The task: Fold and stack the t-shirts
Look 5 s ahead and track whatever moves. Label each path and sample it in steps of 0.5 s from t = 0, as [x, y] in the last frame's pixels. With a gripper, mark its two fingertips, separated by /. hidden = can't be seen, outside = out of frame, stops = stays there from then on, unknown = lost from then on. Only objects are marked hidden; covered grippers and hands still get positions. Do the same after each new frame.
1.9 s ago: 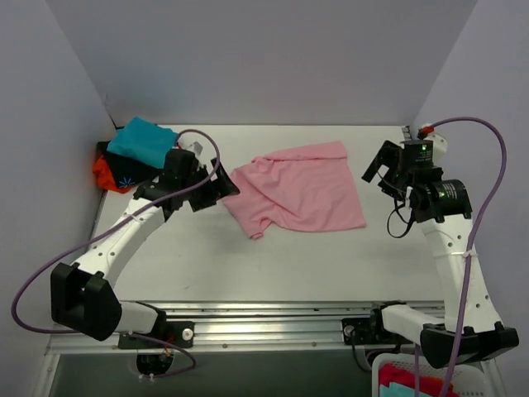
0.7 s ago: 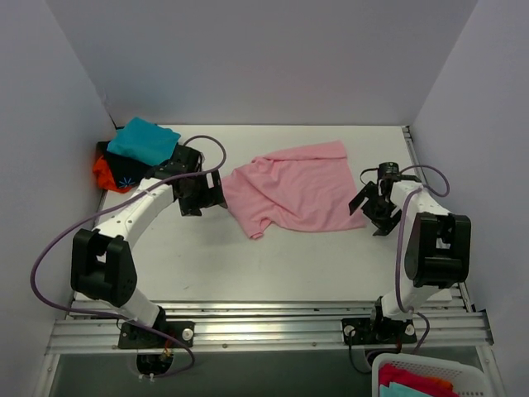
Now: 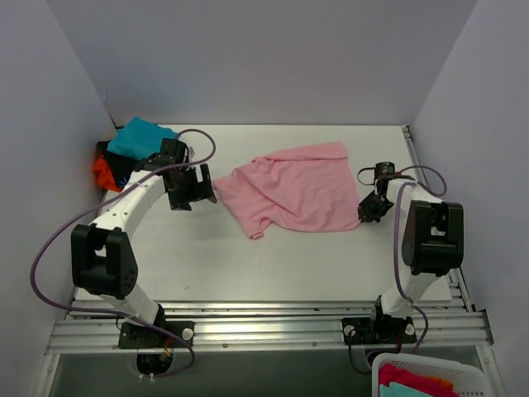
pink t-shirt: [296, 189] [296, 184] [319, 172] [325, 169] [325, 169] [322, 168] [319, 168] [319, 169] [322, 171] [317, 172] [322, 176]
robot's left gripper: [192, 208]/[216, 201] [220, 222]/[245, 225] [238, 216]/[262, 220] [296, 214]/[317, 226] [299, 222]/[320, 232] [307, 222]/[329, 231] [316, 226]/[339, 235] [327, 217]/[337, 219] [317, 221]/[317, 221] [246, 178]/[246, 178] [173, 162]/[173, 162]
robot's right gripper: [361, 219]/[363, 220] [367, 187]/[368, 188] [352, 101]/[352, 102] [331, 99]/[332, 100] [348, 112]/[349, 113] [351, 121]/[352, 122] [359, 134]/[360, 135] [353, 139]/[354, 140] [355, 143]/[356, 144] [387, 110]/[388, 111] [465, 96]/[467, 97]

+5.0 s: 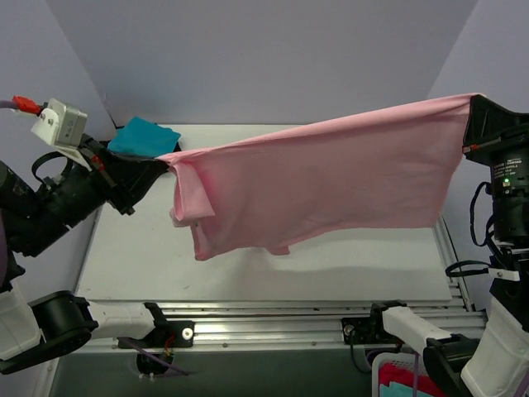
pink t-shirt: [322, 176] [315, 212] [279, 188] [273, 182] [273, 181] [273, 183] [276, 196] [265, 214] stops
robot's left gripper: [174, 158]/[174, 158] [241, 125]/[241, 125] [204, 134]/[224, 125] [195, 122]/[220, 114] [192, 210]/[212, 204] [208, 208]/[213, 206] [219, 242]/[219, 242] [196, 262]/[222, 256] [185, 224]/[214, 216] [166, 291]/[190, 278] [179, 306]/[204, 293]
robot's right gripper: [475, 92]/[476, 92] [391, 110]/[393, 111] [380, 127]/[402, 141] [400, 115]/[423, 135] [348, 184]/[349, 185] [318, 205]/[319, 205] [338, 216]/[338, 216] [361, 227]/[361, 228] [371, 189]/[395, 207] [365, 207]/[390, 225] [363, 202]/[388, 219]

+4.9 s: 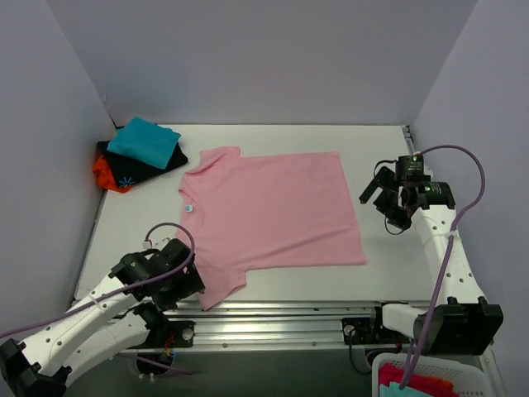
pink t-shirt: [264, 215] [264, 215] [264, 215] [264, 215] [264, 215] [252, 203] [250, 198] [250, 198] [250, 198] [250, 198] [266, 199]
robot's left gripper: [177, 305]/[202, 292] [188, 279]/[215, 266] [196, 158]/[215, 150] [206, 156]/[216, 152] [205, 154]/[213, 149] [191, 139]/[203, 127] [191, 129]/[201, 115] [152, 86]/[165, 68] [152, 160]/[171, 142] [163, 171]/[186, 155] [162, 185]/[186, 170]
robot's right gripper: [363, 202]/[388, 220] [356, 201]/[381, 217] [364, 204]/[370, 208] [368, 214]/[369, 214] [366, 215]/[367, 216] [354, 210]/[355, 211] [349, 200]/[350, 200] [325, 174]/[326, 175] [308, 179]/[309, 179] [313, 195]/[314, 196] [339, 200]/[340, 201]

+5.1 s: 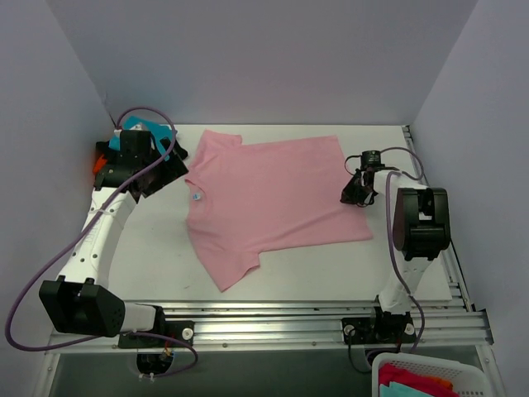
robot's left gripper: [162, 185]/[187, 170] [171, 195]/[197, 182] [178, 265]/[201, 253] [190, 285]/[214, 272] [210, 295]/[234, 283] [223, 286]/[232, 281] [219, 278]/[219, 278] [206, 270]/[206, 270] [198, 267]/[198, 267] stops
robot's right gripper: [341, 200]/[342, 201] [339, 173]/[360, 189] [363, 193]/[389, 213] [360, 210]/[387, 227] [360, 211]/[388, 227] [359, 214]/[388, 229] [346, 233]/[372, 250] [341, 237]/[363, 255] [353, 234]/[370, 252] [353, 244]/[366, 258] [351, 247]/[356, 252]

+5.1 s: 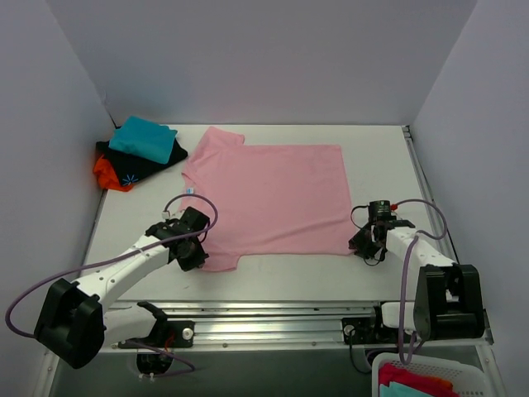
pink t-shirt: [264, 199] [265, 200] [266, 195] [268, 188] [266, 183] stops
robot's left gripper: [200, 265]/[200, 265] [198, 265]/[198, 265] [200, 239]/[200, 239] [203, 207]/[203, 207] [195, 187]/[214, 174] [182, 177]/[203, 164] [188, 149]/[204, 134] [201, 141]/[212, 126] [210, 136]/[212, 133] stops
robot's right gripper: [352, 248]/[355, 252] [356, 251]/[357, 252] [360, 230]/[361, 230] [354, 209]/[355, 210] [340, 171]/[361, 188] [349, 174]/[371, 191] [347, 142]/[367, 161] [335, 138]/[351, 155] [333, 131]/[348, 149] [331, 132]/[343, 146] [333, 140]/[334, 141]

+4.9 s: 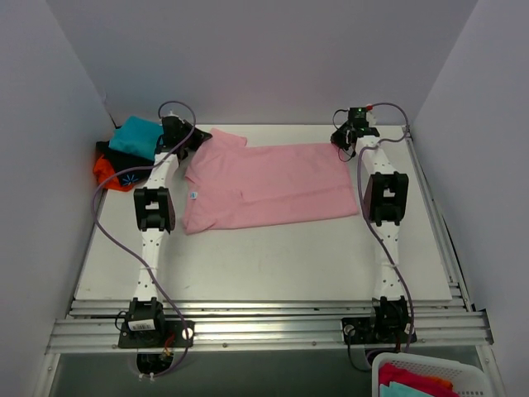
pink t-shirt: [266, 183] [265, 183] [263, 180] [261, 171] [263, 175] [265, 184] [264, 194] stops
robot's left gripper: [211, 136]/[211, 136] [204, 137]/[204, 137] [199, 135]/[199, 135] [198, 111]/[198, 111] [203, 133]/[203, 133] [193, 149]/[193, 149] [183, 204]/[208, 196] [185, 203]/[208, 189] [201, 219]/[221, 204] [205, 222]/[224, 206] [211, 218]/[215, 214]
robot's right gripper: [333, 140]/[333, 141] [336, 142]/[336, 143] [341, 139]/[341, 140] [342, 126]/[343, 127] [344, 129]/[344, 129] [348, 147]/[348, 148] [364, 179]/[382, 200] [358, 163]/[375, 182] [327, 163]/[342, 176] [340, 172]/[357, 184] [335, 178]/[336, 178]

